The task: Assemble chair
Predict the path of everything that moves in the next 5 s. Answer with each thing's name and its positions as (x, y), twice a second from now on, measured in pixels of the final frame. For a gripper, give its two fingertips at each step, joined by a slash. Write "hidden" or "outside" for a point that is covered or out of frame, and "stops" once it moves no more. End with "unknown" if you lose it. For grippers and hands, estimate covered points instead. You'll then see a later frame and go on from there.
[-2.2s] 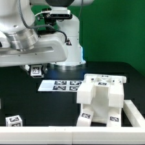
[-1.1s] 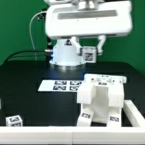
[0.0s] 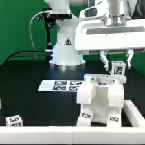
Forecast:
white cube nut with tags: (118, 69) (118, 72) (118, 74) (118, 76) (117, 76) stops
gripper: (112, 69)/(124, 68) (111, 73)/(123, 73) (113, 75)/(125, 75) (112, 77)/(123, 77) (110, 77)/(124, 77) (104, 77)/(131, 77) (110, 71)/(137, 69) (108, 71)/(136, 70) (104, 76)/(132, 77) (108, 77)/(127, 78) (112, 77)/(123, 78)

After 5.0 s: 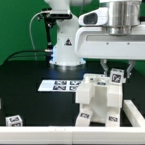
gripper: (112, 77)/(123, 78) (112, 77)/(123, 78) (113, 76)/(123, 79) (106, 76)/(132, 78) (105, 78)/(132, 78) (108, 78)/(126, 78) (109, 77)/(126, 79) (111, 78)/(124, 80) (105, 78)/(132, 80) (106, 79)/(130, 80) (113, 80)/(122, 81)

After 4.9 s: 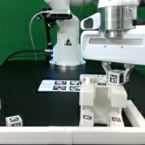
white cube nut with tags: (116, 77) (117, 78) (117, 78) (117, 78) (117, 78) (119, 78) (121, 78) stops
white toy chair assembly: (102, 100) (102, 100) (102, 100) (102, 100) (102, 100) (104, 100) (106, 100) stops
gripper: (113, 80)/(123, 81) (116, 80)/(121, 82) (114, 79)/(124, 83) (105, 79)/(130, 82) (103, 81)/(131, 81) (114, 80)/(124, 81) (116, 81)/(123, 83) (118, 81)/(122, 84) (111, 80)/(133, 84) (108, 81)/(135, 81) (115, 82)/(128, 82)

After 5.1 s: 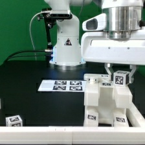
white cube nut with tags: (122, 78) (125, 79) (126, 79) (127, 79) (127, 79) (127, 78) (127, 78) (128, 78) (129, 78) (129, 78) (127, 78)
white toy chair assembly: (107, 100) (110, 100) (110, 100) (110, 100) (110, 100) (111, 100) (113, 100) stops
gripper: (116, 82)/(127, 83) (121, 81)/(126, 83) (124, 81)/(127, 83) (119, 77)/(135, 84) (114, 78)/(140, 82) (118, 80)/(135, 81) (120, 80)/(131, 82) (122, 80)/(127, 83) (124, 79)/(125, 82) (124, 79)/(124, 82) (123, 77)/(127, 84)

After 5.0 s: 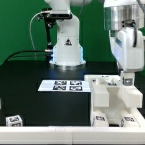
white cube nut with tags: (127, 78) (128, 79) (128, 79) (128, 79) (133, 80) (141, 82) (144, 83) (144, 83) (143, 83) (141, 83) (126, 79)
white toy chair assembly: (113, 100) (113, 101) (111, 100) (110, 99) (114, 97) (121, 95) (124, 95) (124, 95) (124, 95) (123, 95) (118, 94)
gripper: (123, 77)/(127, 84) (119, 77)/(136, 84) (117, 79)/(143, 83) (122, 80)/(135, 83) (123, 80)/(132, 83) (119, 79)/(135, 84) (100, 75)/(121, 81) (102, 73)/(124, 79) (103, 70)/(129, 74) (99, 74)/(125, 78) (82, 79)/(108, 82)

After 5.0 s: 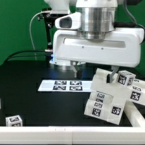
white cube nut with tags: (126, 79) (116, 78) (131, 81) (141, 84) (141, 84) (139, 82) (132, 78) (124, 77) (123, 77) stops
white toy chair assembly: (118, 94) (114, 94) (119, 94) (122, 95) (122, 95) (120, 95) (115, 95) (111, 96) stops
gripper: (82, 79)/(108, 82) (75, 83)/(100, 86) (71, 82)/(97, 86) (80, 74)/(107, 77) (89, 66)/(117, 68) (88, 71)/(115, 73) (83, 75)/(109, 78) (76, 84)/(103, 87) (75, 85)/(102, 89) (75, 85)/(102, 88) (67, 83)/(94, 86)

